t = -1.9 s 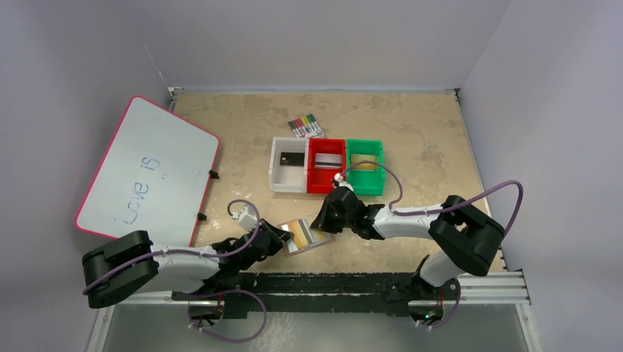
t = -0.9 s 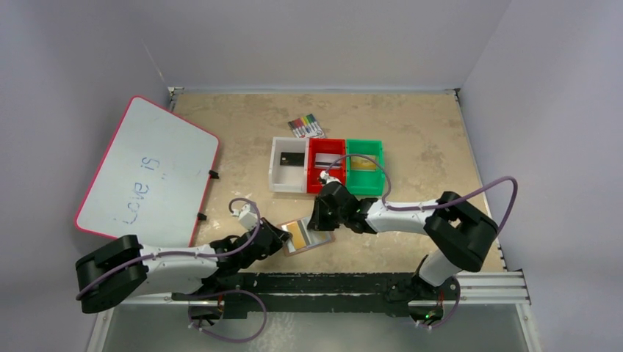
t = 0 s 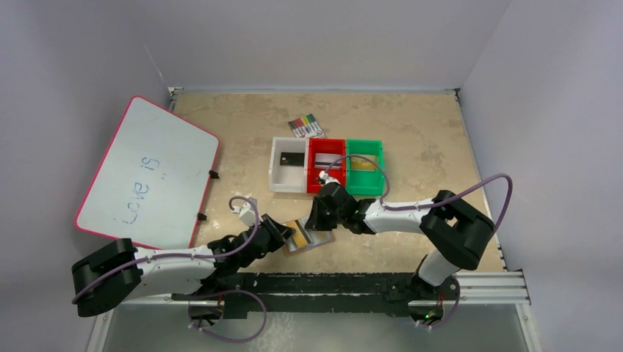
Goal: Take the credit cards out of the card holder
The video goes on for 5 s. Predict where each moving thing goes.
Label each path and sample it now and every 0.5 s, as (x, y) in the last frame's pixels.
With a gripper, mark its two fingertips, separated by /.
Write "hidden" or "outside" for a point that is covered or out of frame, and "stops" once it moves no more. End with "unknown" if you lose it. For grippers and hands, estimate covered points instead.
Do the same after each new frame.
gold card with black stripe: (298, 233) (296, 234) (289, 231) (286, 222) (294, 218) (302, 216) (304, 216) (305, 216) (309, 215) (330, 183) hidden
robot's left gripper: (291, 230)/(294, 229) (292, 231)/(292, 230) (284, 226)/(285, 226) (279, 219)/(280, 219) (290, 212)/(290, 212) (295, 212)/(296, 212) (298, 213)/(299, 213) (298, 212)/(299, 212) (300, 213)/(301, 214) (283, 214)/(295, 212) (275, 218)/(292, 216)
robot's right gripper: (307, 226)/(307, 226) (310, 226)/(310, 226) (317, 222)/(321, 222) (312, 210)/(324, 211) (308, 210)/(319, 208) (310, 208)/(315, 204) (308, 214)/(309, 211) (310, 216)/(310, 215) (312, 216)/(312, 216) (332, 182)/(332, 182) (356, 167)/(356, 167)

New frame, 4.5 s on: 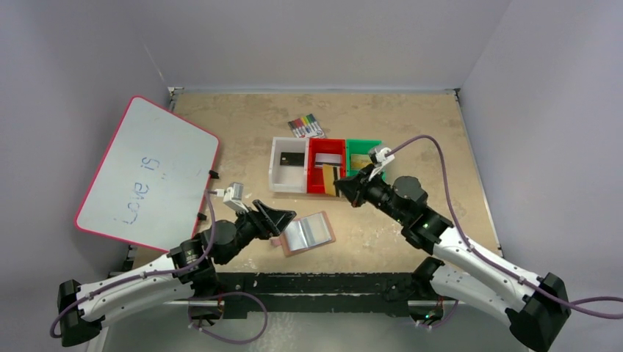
robot's left gripper: (282, 214)/(294, 212) (274, 218)/(292, 216) (266, 220)/(286, 218) (263, 220)/(284, 218) stops
robot's right gripper: (335, 180)/(335, 180) (357, 168)/(357, 168) (362, 161)/(362, 161) (367, 159)/(367, 159) (365, 157)/(365, 157) (362, 155)/(362, 155) (362, 154)/(362, 154) (362, 152)/(362, 151) (363, 153)/(363, 152) stops

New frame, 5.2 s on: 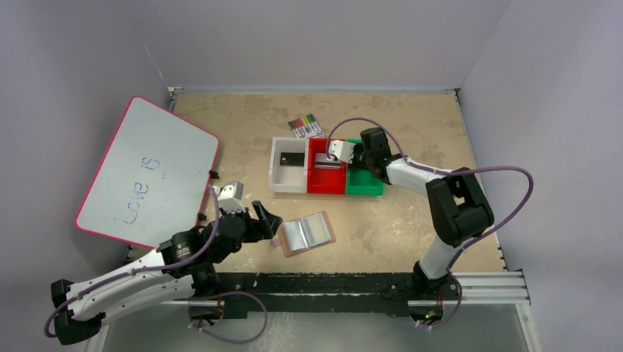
robot's right gripper: (362, 155)/(362, 154) (366, 150)/(366, 150) (368, 147)/(368, 146) (363, 157)/(366, 151) (361, 162)/(364, 154) (362, 160)/(365, 154) (366, 150)/(366, 150) (367, 148)/(367, 148) (364, 159)/(365, 157) (363, 142)/(371, 139) (359, 170)/(361, 170)

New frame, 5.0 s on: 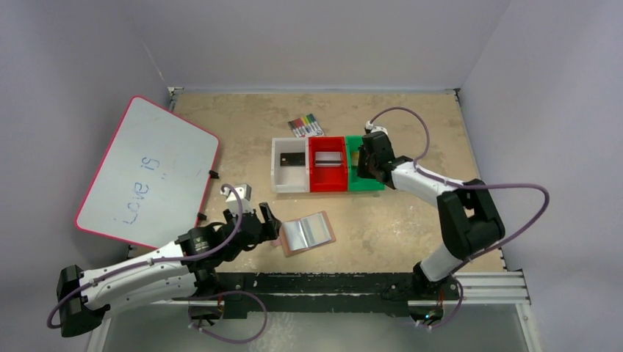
robot's left gripper: (257, 225)/(279, 222) (256, 226)/(278, 223) (256, 226)/(279, 223) (257, 225)/(280, 222) (268, 225)/(289, 222) (278, 230)/(297, 227) (281, 233)/(292, 231) (287, 233)/(291, 233) (287, 234)/(290, 233) (288, 234)/(291, 233) (281, 234)/(290, 233)
robot's right gripper: (359, 170)/(361, 170) (357, 168)/(359, 168) (361, 163)/(363, 163) (358, 152)/(369, 153) (345, 192)/(359, 195) (320, 224)/(327, 224) (316, 228)/(324, 228) (313, 228)/(318, 228) (314, 229)/(320, 229) (307, 231)/(311, 231) (306, 231)/(311, 230)

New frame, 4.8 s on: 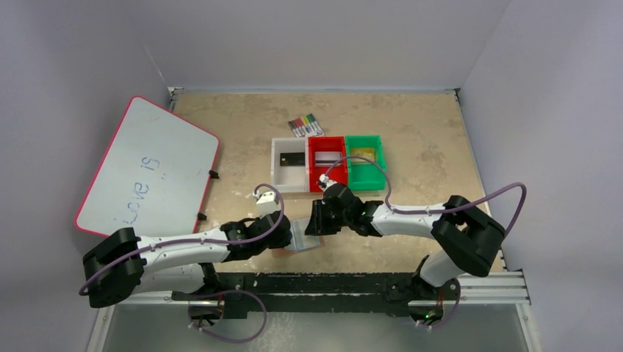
robot's left gripper: (287, 234)/(291, 234) (268, 235)/(280, 234) (269, 237)/(276, 236) (271, 237)/(276, 237) (272, 237)/(276, 237) (272, 237)/(276, 237) (272, 237)/(276, 237) (273, 236)/(277, 236) (266, 234)/(273, 233) (276, 223)/(285, 221) (290, 229)/(298, 227)
robot's right gripper: (306, 232)/(311, 231) (305, 231)/(311, 230) (307, 230)/(313, 230) (309, 232)/(314, 232) (302, 232)/(308, 231) (299, 232)/(312, 230) (294, 235)/(311, 231) (289, 232)/(310, 228) (288, 231)/(309, 228) (304, 232)/(315, 231) (307, 230)/(315, 230)

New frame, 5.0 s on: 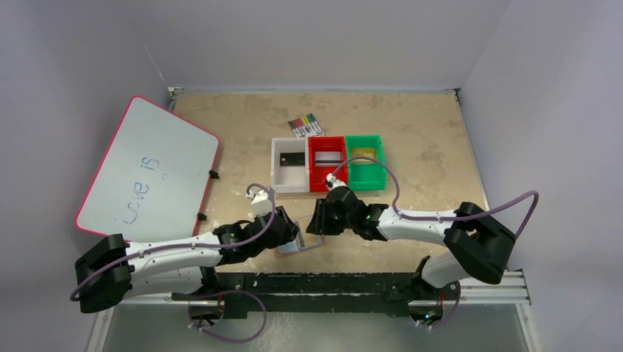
second gold card: (309, 233) (306, 233) (303, 233) (301, 233) (300, 234) stops
robot's left gripper: (290, 230)/(298, 228) (290, 233)/(298, 231) (291, 236)/(297, 234) (290, 237)/(293, 236) (289, 236)/(289, 236) (286, 238)/(286, 237) (283, 238)/(283, 238) (283, 238)/(284, 238) (282, 238)/(283, 238) (278, 238)/(279, 238) (280, 237)/(285, 234)
robot's right gripper: (307, 230)/(314, 230) (308, 232)/(314, 232) (308, 234)/(311, 234) (307, 233)/(309, 233) (307, 233)/(308, 233) (307, 232)/(307, 232) (307, 232)/(308, 232) (298, 229)/(301, 229) stops

